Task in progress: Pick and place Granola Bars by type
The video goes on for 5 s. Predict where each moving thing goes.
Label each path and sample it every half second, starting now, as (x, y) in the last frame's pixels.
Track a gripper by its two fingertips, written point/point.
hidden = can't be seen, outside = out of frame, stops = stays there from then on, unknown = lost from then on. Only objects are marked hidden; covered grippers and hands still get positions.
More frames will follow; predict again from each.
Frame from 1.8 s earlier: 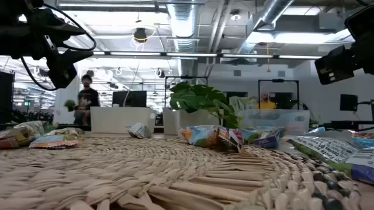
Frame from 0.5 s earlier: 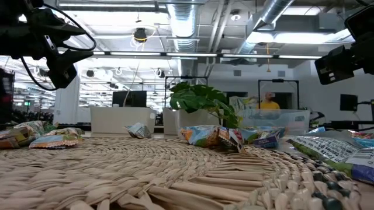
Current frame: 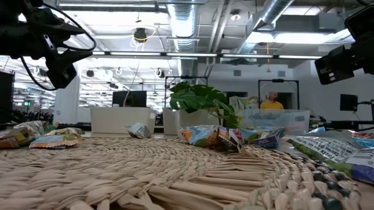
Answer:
light blue and orange granola bar: (138, 131) (138, 131) (138, 131) (138, 131) (139, 131) (139, 131) (134, 131) (133, 125) (136, 100) (135, 73) (122, 78)
robot's left gripper: (92, 53)/(85, 34) (94, 51)/(82, 41) (117, 57)/(106, 58) (133, 100)/(117, 108) (147, 118)/(130, 127) (148, 127)/(131, 135) (143, 130)/(138, 133) (148, 122)/(145, 123) (152, 87)/(152, 87) (148, 56)/(148, 56) (128, 66)/(128, 66)

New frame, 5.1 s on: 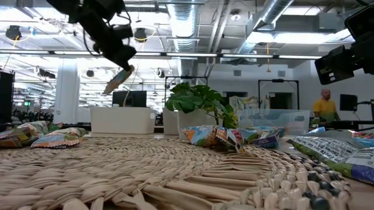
light blue and orange granola bar: (119, 80) (122, 101) hidden hidden hidden hidden hidden hidden hidden hidden hidden
blue, green and orange granola bar: (25, 134) (25, 134) (25, 134) (25, 134) (25, 134) (25, 134) (25, 134) (24, 134) (22, 129) (43, 87) (140, 11)
robot's left gripper: (128, 69)/(129, 70) (135, 94)/(135, 95) (136, 89)/(136, 94) (149, 44)/(146, 43) (86, 33)/(65, 27) (31, 58)/outside (18, 98)/outside (35, 135)/outside (30, 136)/(10, 141) (49, 81)/(42, 81) outside

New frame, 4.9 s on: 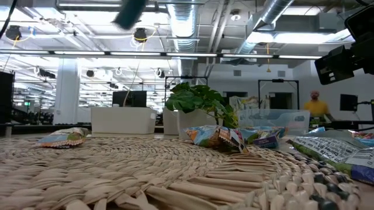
blue, green and orange granola bar: (132, 8) (171, 23) (141, 57) (132, 76) (133, 99) hidden hidden hidden hidden hidden hidden
robot's left gripper: outside (175, 21)/(175, 21) (144, 57)/(144, 58) (136, 77)/(136, 77) (136, 104)/(136, 104) (136, 103)/(136, 104) (154, 66)/(154, 67) (154, 26)/(150, 24) (82, 11)/(61, 5) (63, 82)/(39, 83) (78, 113)/(42, 118)

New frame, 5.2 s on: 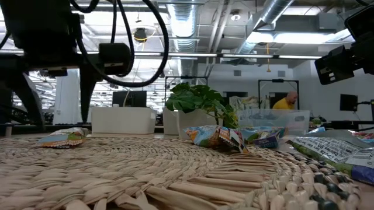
light blue and orange granola bar: (64, 138) (62, 137) (60, 136) (76, 117) (143, 39) (174, 35) (148, 65) hidden hidden hidden hidden
robot's left gripper: (84, 122)/(47, 129) (76, 127)/(39, 131) (79, 138)/(50, 143) (76, 132)/(69, 134) (151, 20)/(145, 20) (190, 27)/(189, 27) (150, 66)/(151, 67) (137, 97)/(137, 97) (135, 105)/(135, 106) (140, 92)/(140, 94) (165, 53)/(160, 51)

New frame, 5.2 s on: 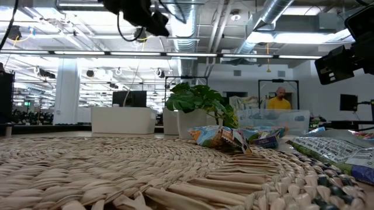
blue and orange granola bar: (219, 138) (219, 138) (219, 138) (220, 138) (222, 139) (224, 138) (230, 92) (217, 33) (192, 21) (166, 57) (138, 77)
robot's left gripper: (168, 35)/(159, 30) (159, 15)/(138, 11) (189, 78)/(168, 82) (210, 102)/(189, 110) (229, 124)/(207, 136) (221, 138)/(210, 145) (223, 116)/(220, 118) outside (200, 20)/(199, 20) (166, 63)/(166, 63) (134, 80)/(134, 80)

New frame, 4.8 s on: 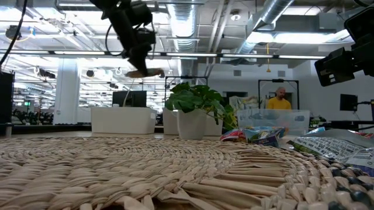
blue and orange granola bar: (144, 73) (128, 83) (129, 97) hidden hidden hidden hidden hidden hidden hidden hidden
robot's left gripper: (146, 75)/(146, 75) (127, 84)/(128, 84) (130, 101)/(131, 102) (132, 99)/(134, 100) (152, 58)/(153, 55) (133, 40)/(128, 34) (103, 32)/(93, 24) (91, 14)/(80, 5) (100, 36)/(93, 28) (100, 51)/(93, 44) (100, 52)/(93, 45)

